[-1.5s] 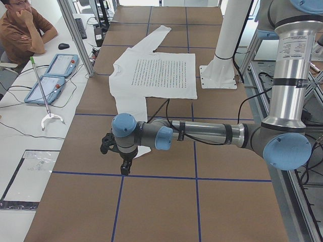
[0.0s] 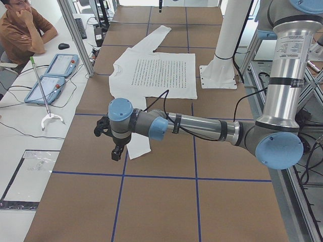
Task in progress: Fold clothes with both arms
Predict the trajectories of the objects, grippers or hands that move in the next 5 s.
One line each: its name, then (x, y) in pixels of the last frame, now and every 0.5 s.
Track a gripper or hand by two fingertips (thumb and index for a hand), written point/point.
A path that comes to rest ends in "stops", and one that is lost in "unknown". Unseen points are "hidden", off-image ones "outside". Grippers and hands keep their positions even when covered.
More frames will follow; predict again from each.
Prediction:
human hand on the right: (29, 11)/(17, 12) (29, 11)/(17, 12) (29, 11)/(17, 12) (29, 11)/(17, 12) (28, 10)/(16, 12) (30, 10)/(19, 12) (32, 10)/(22, 12) (33, 11)/(24, 12) stops
robot's right gripper: (161, 12)/(161, 8) (160, 22)/(161, 18) (160, 27)/(161, 23) (162, 27)/(163, 23) (163, 28)/(163, 24) (163, 28)/(163, 25) (163, 28)/(163, 27) (162, 27)/(162, 26) (158, 26)/(158, 26) (146, 31)/(146, 31) (143, 46)/(143, 46)

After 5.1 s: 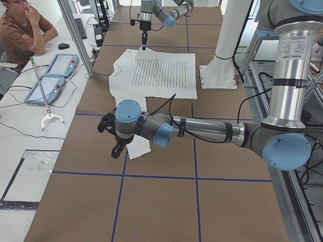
robot's left gripper: (117, 154)/(127, 139) (118, 156)/(128, 141) (118, 155)/(128, 140) (117, 155)/(127, 139) (117, 155)/(127, 139) (114, 153)/(124, 138) (113, 151)/(123, 136) (121, 146)/(128, 132) (125, 142)/(129, 128) (128, 149)/(130, 135) (133, 156)/(132, 143)
robot's right gripper: (144, 49)/(144, 49) (147, 63)/(147, 63) (143, 69)/(143, 69) (143, 72)/(143, 71) (140, 78)/(140, 78) (139, 83)/(139, 81) (140, 82)/(140, 77) (136, 66)/(138, 60) (135, 45)/(136, 39) (135, 29)/(134, 24) (135, 25)/(135, 21)

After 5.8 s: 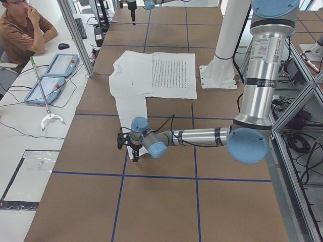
white long-sleeved printed shirt: (148, 84) (148, 84) (148, 84) (148, 84) (148, 84) (148, 84) (148, 83) (149, 81) (150, 78) (152, 75) (152, 74)
robot's left gripper: (134, 159)/(134, 146) (135, 161)/(135, 149) (136, 161)/(136, 151) (137, 161)/(136, 152) (136, 158)/(136, 154) (135, 149)/(135, 149) (135, 129)/(135, 129) (135, 99)/(135, 98) (132, 71)/(132, 71) (132, 48)/(132, 48) (140, 43)/(140, 42)

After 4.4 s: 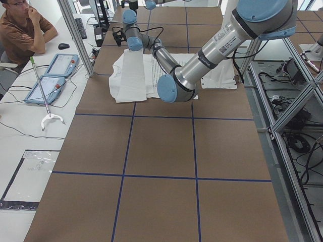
robot's left gripper: (131, 50)/(131, 50) (139, 43)/(139, 42) (141, 45)/(141, 45) (147, 47)/(147, 47) (148, 48)/(148, 48) (151, 50)/(150, 45) (152, 55)/(149, 45) (155, 63)/(153, 52) (159, 80)/(159, 70) (164, 95)/(165, 85) (169, 99)/(169, 87)
robot's right gripper: (136, 25)/(136, 20) (137, 25)/(137, 21) (138, 25)/(138, 21) (139, 26)/(139, 21) (139, 26)/(139, 21) (139, 26)/(139, 21) (140, 26)/(140, 22) (148, 30)/(149, 26) (161, 36)/(162, 31) (172, 44)/(174, 39) (183, 52)/(184, 46)

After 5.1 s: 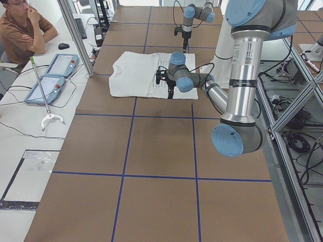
robot's left gripper: (169, 98)/(169, 87) (169, 98)/(170, 87) (169, 97)/(170, 86) (169, 98)/(170, 87) (169, 98)/(169, 87) (169, 97)/(169, 86) (169, 97)/(169, 86) (169, 97)/(169, 85) (172, 94)/(171, 83) (188, 95)/(185, 85) (193, 100)/(189, 90)
robot's right gripper: (185, 53)/(186, 48) (188, 56)/(188, 51) (190, 57)/(190, 52) (192, 58)/(192, 52) (192, 58)/(193, 53) (192, 57)/(193, 53) (192, 56)/(193, 54) (193, 55)/(193, 55) (193, 55)/(193, 55) (189, 53)/(189, 53) (188, 52)/(188, 51)

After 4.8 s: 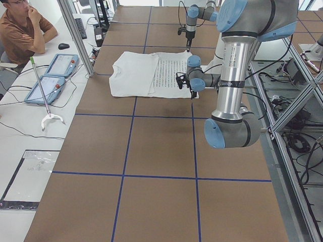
white long-sleeved printed shirt: (153, 75) (153, 75) (153, 75) (153, 75) (153, 75) (153, 75) (153, 75) (153, 75) (153, 74) (156, 73) (162, 72)
robot's left gripper: (193, 99)/(189, 89) (195, 100)/(192, 90) (198, 99)/(194, 91) (198, 100)/(195, 92) (198, 99)/(196, 93) (198, 99)/(196, 94) (198, 98)/(196, 94) (197, 95)/(197, 94) (198, 89)/(197, 89) (200, 81)/(199, 81) (205, 76)/(205, 76)
robot's right gripper: (188, 52)/(188, 52) (188, 52)/(188, 51) (188, 52)/(188, 52) (188, 52)/(188, 52) (187, 52)/(188, 51) (187, 51)/(187, 51) (187, 51)/(187, 51) (187, 51)/(187, 51) (187, 51)/(187, 51) (189, 46)/(189, 46) (197, 38)/(197, 38)

